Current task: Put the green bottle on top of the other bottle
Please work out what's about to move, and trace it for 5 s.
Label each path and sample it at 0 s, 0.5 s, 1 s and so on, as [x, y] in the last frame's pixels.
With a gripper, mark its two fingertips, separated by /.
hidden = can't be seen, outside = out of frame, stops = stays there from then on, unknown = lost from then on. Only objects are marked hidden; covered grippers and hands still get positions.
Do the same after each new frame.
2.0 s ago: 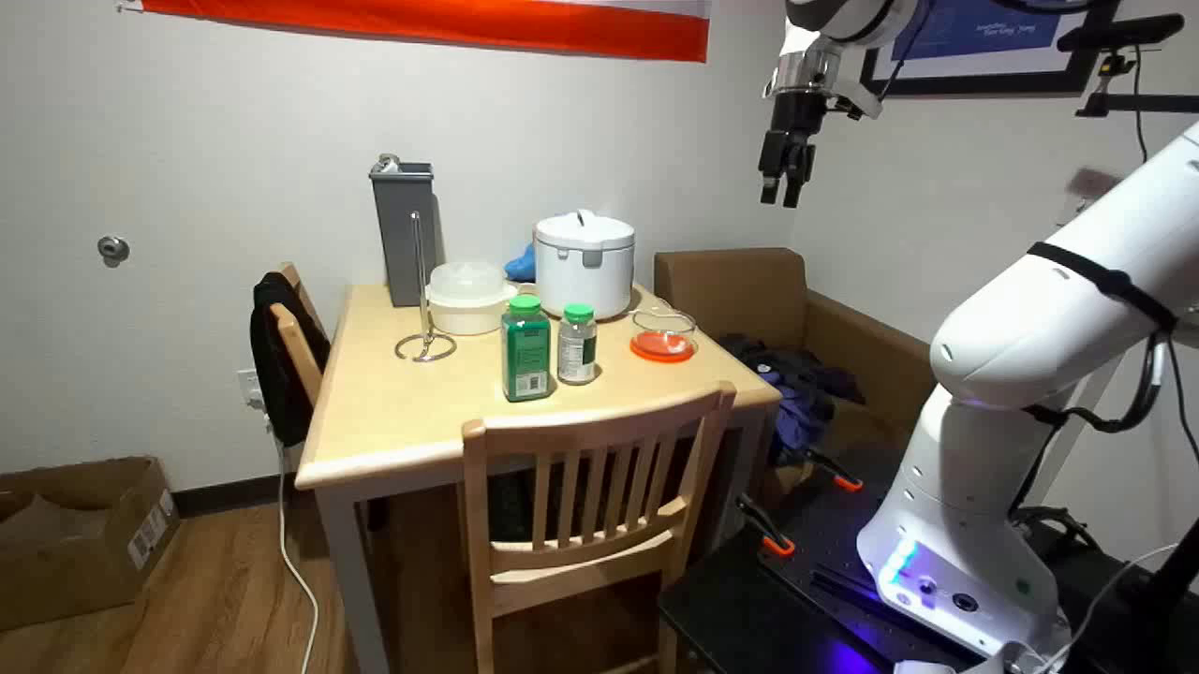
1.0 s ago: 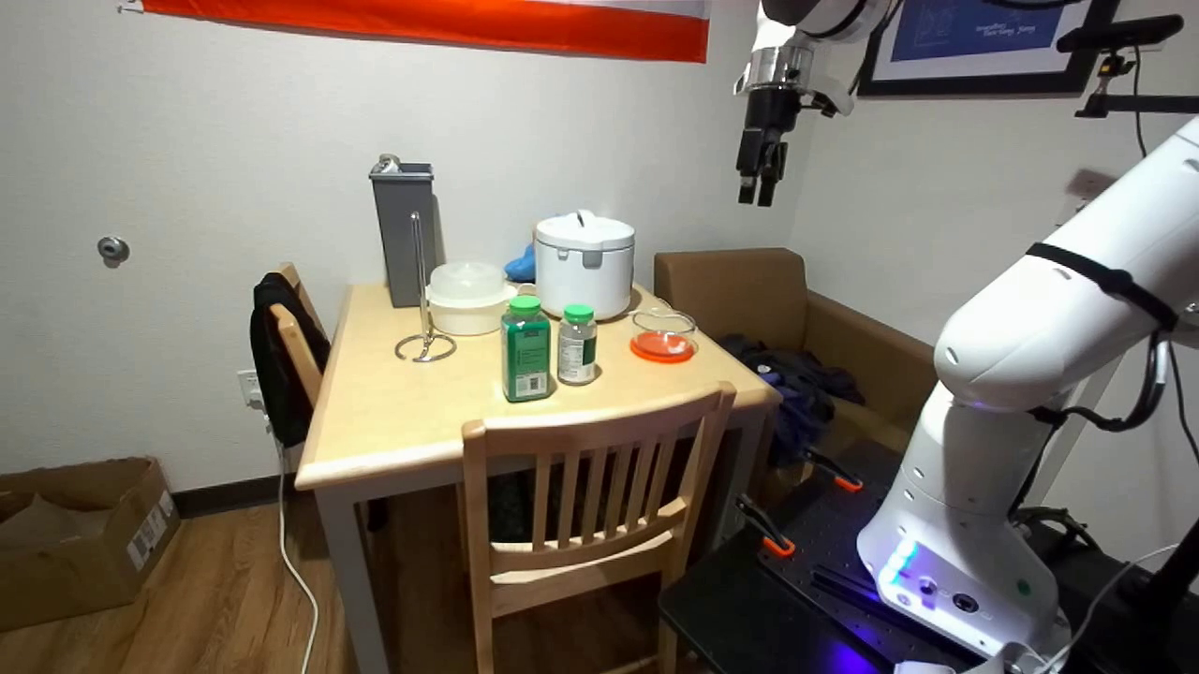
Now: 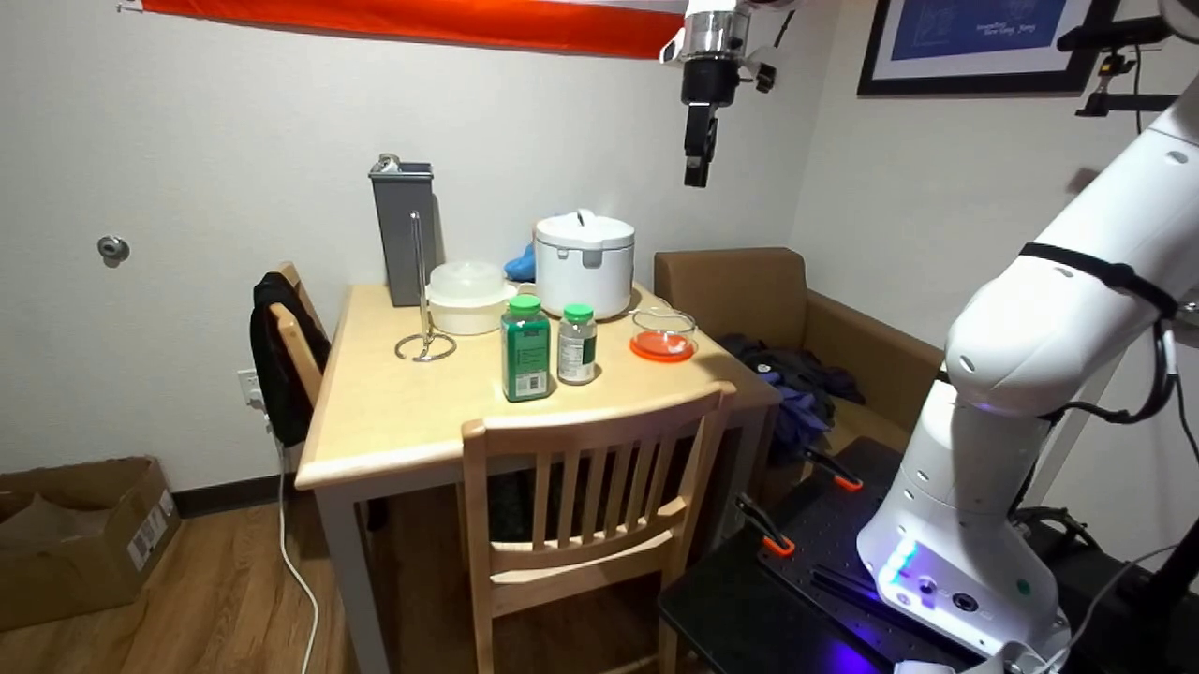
gripper: [697, 187]/[691, 186] [621, 223]/[615, 223] [604, 226]/[596, 226] [555, 251]/[525, 257] [542, 268]/[506, 275] [539, 274]/[497, 280] [552, 276]/[511, 286] [550, 289]/[507, 296] [548, 301]/[505, 307] [547, 304]/[504, 310] [537, 313]/[507, 317]

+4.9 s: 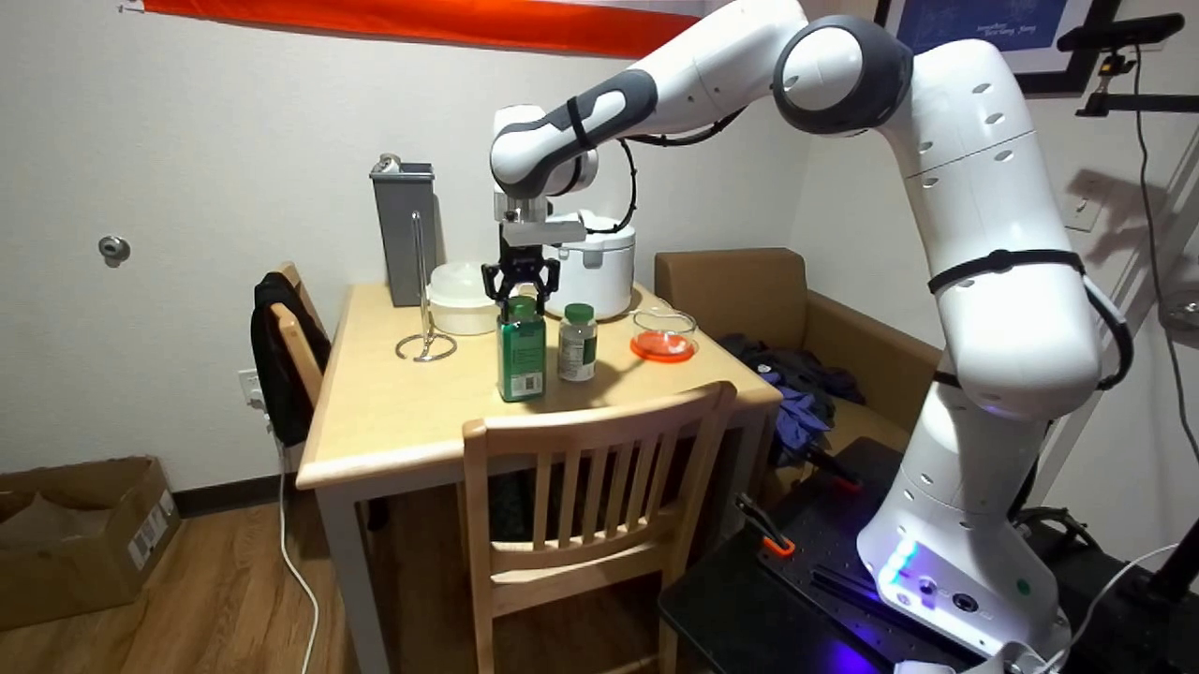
green bottle: [521, 350] [519, 348] [519, 348] [517, 348] [510, 343] [510, 310] [518, 269] [539, 241] [563, 242] [580, 243] [577, 249]
gripper: [539, 314]/[506, 319] [538, 302]/[497, 307] [538, 299]/[495, 304] [532, 304]/[503, 307] [524, 297]/[495, 300] [525, 262]/[494, 265] [532, 221]/[501, 221] [554, 194]/[523, 195] [577, 193]/[547, 195] [593, 196]/[563, 197] [592, 202]/[561, 201]

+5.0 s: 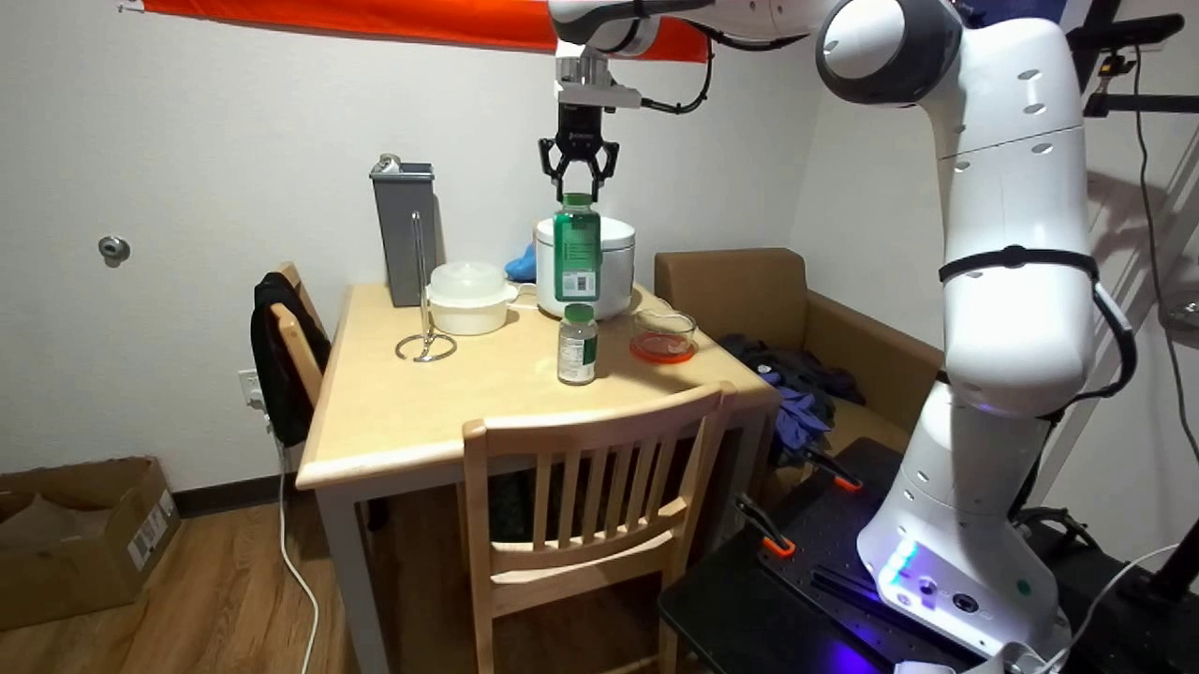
gripper: [592, 202]/[561, 201] [593, 208]/[562, 206] [592, 211]/[562, 209] [594, 214]/[564, 212] [597, 215]/[567, 213] [597, 215]/[567, 213] [597, 215]/[567, 214] [598, 215]/[567, 213] [603, 215]/[564, 213] [604, 203]/[561, 199] [585, 179]/[538, 175]

